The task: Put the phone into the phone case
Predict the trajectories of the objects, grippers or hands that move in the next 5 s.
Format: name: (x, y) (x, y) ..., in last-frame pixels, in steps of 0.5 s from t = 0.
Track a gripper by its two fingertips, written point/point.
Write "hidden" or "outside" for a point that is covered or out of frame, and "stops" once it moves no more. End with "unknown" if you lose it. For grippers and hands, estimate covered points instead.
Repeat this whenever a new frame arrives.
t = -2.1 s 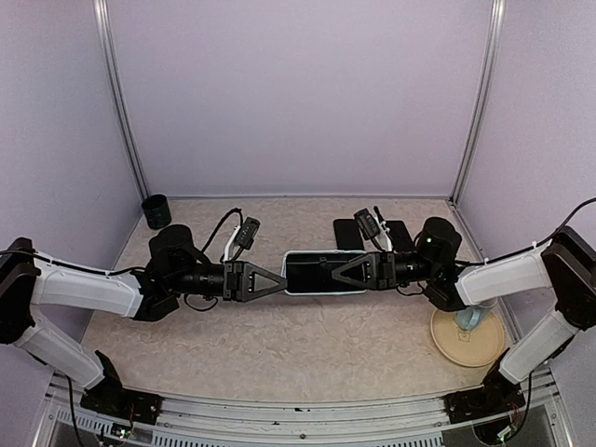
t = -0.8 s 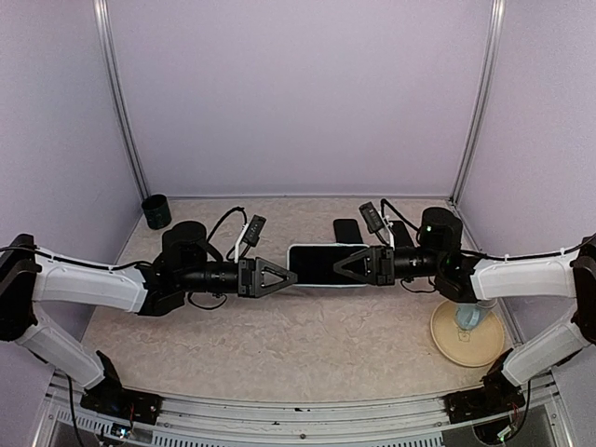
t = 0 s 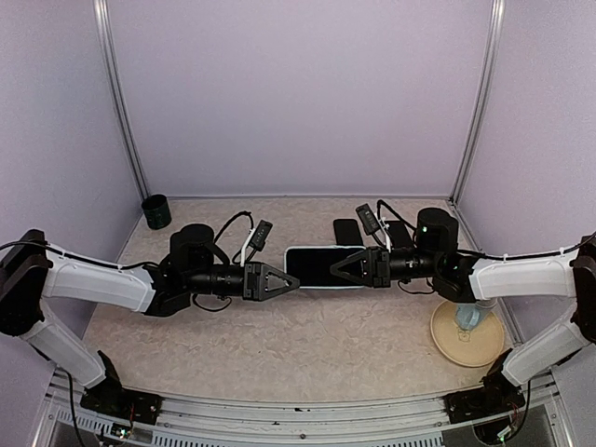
black smartphone: (325, 267) (323, 263) (323, 262) (328, 260) (330, 264) (328, 271) (320, 289) (318, 294) (320, 291) (322, 293) (325, 285)
light blue phone case: (325, 267) (323, 263) (323, 262) (328, 260) (330, 264) (328, 272) (320, 289) (318, 294) (320, 291) (322, 293) (325, 285)
robot's left gripper: (297, 284)/(299, 284) (295, 280)/(295, 280) (292, 278)/(293, 279) (283, 276)/(284, 281) (269, 260)/(277, 275) (261, 252)/(281, 276) (275, 253)/(294, 283) (280, 267)/(296, 297) (289, 276)/(298, 298) (298, 280)/(302, 294) (298, 281)/(300, 289)
robot's right gripper: (331, 269)/(331, 269) (332, 263)/(331, 263) (332, 261)/(331, 262) (337, 260)/(336, 260) (336, 268)/(336, 268) (333, 271)/(334, 271) (324, 291)/(324, 290) (324, 296)/(323, 295) (328, 294)/(327, 292) (330, 296)/(329, 294) (333, 287)/(332, 284)

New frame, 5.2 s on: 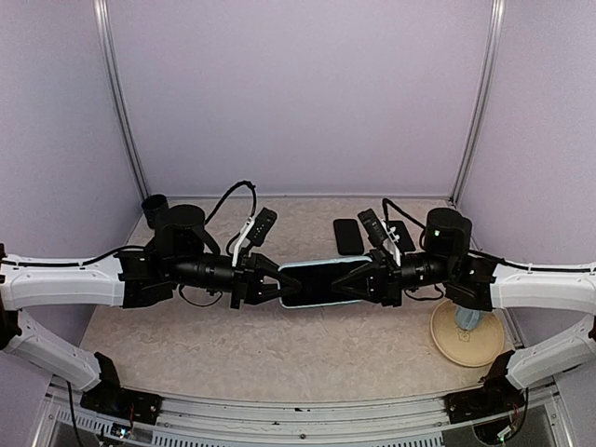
black smartphone: (324, 282) (315, 283) (314, 289) (312, 296) stops
light blue phone case: (324, 282) (315, 283) (314, 289) (312, 296) stops
robot's left gripper: (299, 284)/(300, 286) (291, 284)/(292, 285) (290, 288)/(291, 288) (290, 295)/(291, 296) (291, 297)/(293, 297) (292, 295)/(293, 295) stops
robot's right gripper: (332, 285)/(331, 282) (331, 295)/(335, 267) (333, 315)/(341, 273) (330, 320)/(336, 270) (320, 326)/(325, 276) (320, 317)/(326, 273) (322, 318)/(326, 278) (327, 319)/(331, 276) (321, 322)/(326, 272) (322, 315)/(329, 267) (319, 314)/(327, 268)

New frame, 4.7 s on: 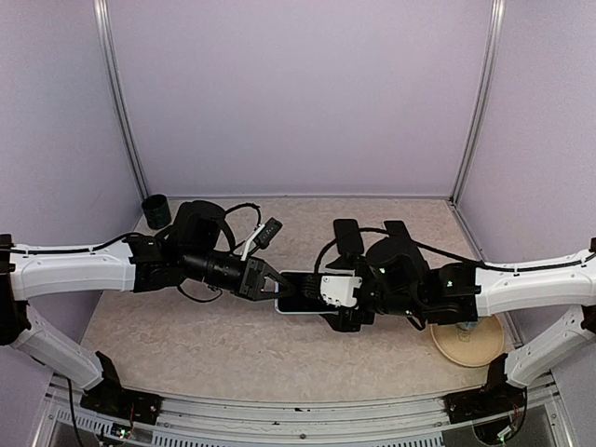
black smartphone: (316, 292) (315, 296) (316, 296) (317, 287) (319, 272) (319, 271) (317, 268) (312, 259) (301, 241) (293, 252) (290, 249)
light blue phone case: (316, 292) (315, 296) (316, 296) (317, 287) (319, 272) (319, 271) (317, 268) (312, 259) (301, 241) (293, 252) (290, 249)
robot's left gripper: (293, 291)/(294, 292) (293, 291)/(294, 292) (293, 293)/(294, 293) (278, 271)/(290, 273) (280, 273)/(291, 273) (287, 269)/(289, 269) (285, 266)/(290, 266) (268, 259)/(280, 258) (272, 252)/(282, 250) (275, 249)/(287, 246) (280, 243)/(282, 242)
robot's right gripper: (321, 313)/(329, 267) (319, 313)/(325, 271) (322, 316)/(326, 277) (320, 306)/(330, 269) (318, 295)/(333, 261) (319, 293)/(335, 260) (319, 291)/(336, 258) (311, 280)/(332, 249) (292, 266)/(319, 243) (287, 276)/(315, 254) (282, 273)/(310, 253)

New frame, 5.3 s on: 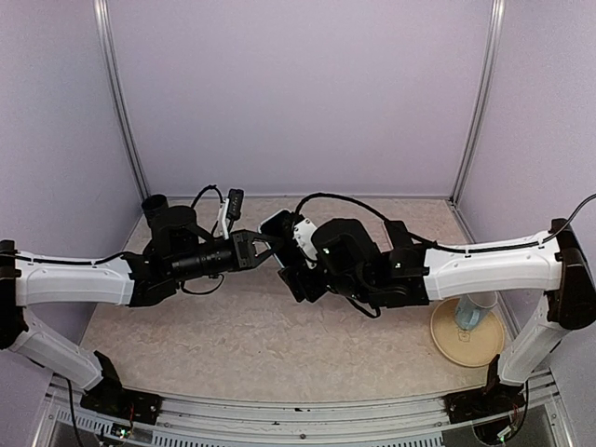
black smartphone: (288, 248) (281, 264) (281, 270) (282, 276) (282, 281) (282, 284) (283, 285) (293, 272) (306, 253) (297, 243) (293, 237)
light blue phone case: (288, 248) (281, 264) (281, 270) (282, 276) (282, 281) (282, 284) (283, 285) (293, 272) (306, 254) (297, 244) (293, 237)
robot's left gripper: (279, 242)/(281, 242) (271, 256)/(273, 255) (270, 260)/(272, 261) (273, 266)/(274, 267) (271, 268)/(272, 269) (271, 272)/(271, 273) (269, 266)/(271, 271) (248, 242)/(256, 251) (235, 242)/(247, 250) (232, 243)/(245, 251) (227, 242)/(239, 250)
robot's right gripper: (281, 273)/(309, 252) (264, 267)/(300, 241) (302, 250)/(326, 230) (302, 271)/(310, 251) (295, 289)/(298, 280) (292, 287)/(292, 283) (289, 287)/(289, 286) (304, 266)/(305, 266) (313, 253)/(314, 253) (305, 242)/(306, 243) (300, 237)/(301, 237)

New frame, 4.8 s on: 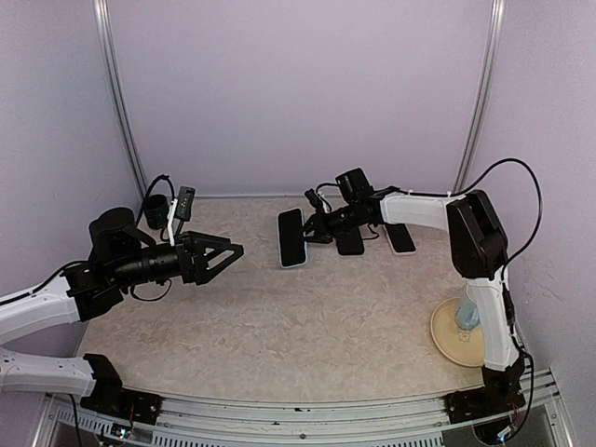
robot's right gripper: (299, 237)/(300, 238) (300, 234)/(302, 235) (300, 231)/(301, 232) (300, 231)/(302, 233) (302, 233)/(306, 235) (301, 230)/(306, 233) (302, 231)/(307, 233) (301, 231)/(307, 234) (300, 232)/(305, 235) (300, 232)/(308, 237) (303, 231)/(314, 236)

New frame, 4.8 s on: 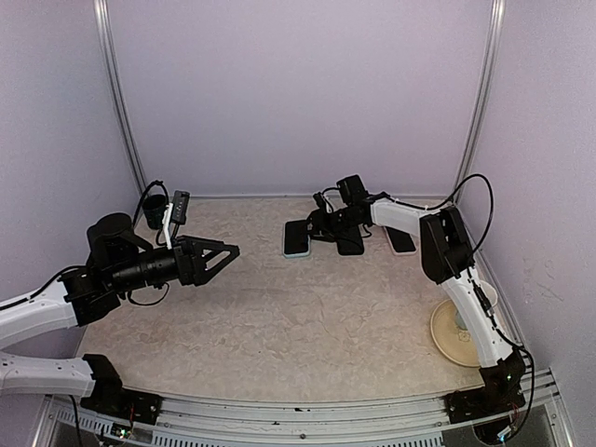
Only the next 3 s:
robot's left gripper: (223, 245)/(237, 250) (222, 244)/(236, 249) (216, 242)/(233, 247) (205, 231)/(224, 233) (196, 229)/(218, 231) (171, 222)/(199, 226) (151, 236)/(183, 238)
robot's right gripper: (301, 232)/(311, 237) (305, 231)/(318, 236) (312, 217)/(335, 219) (345, 224)/(372, 219) (392, 226)/(422, 217) (416, 242)/(447, 232) (426, 251)/(459, 243)

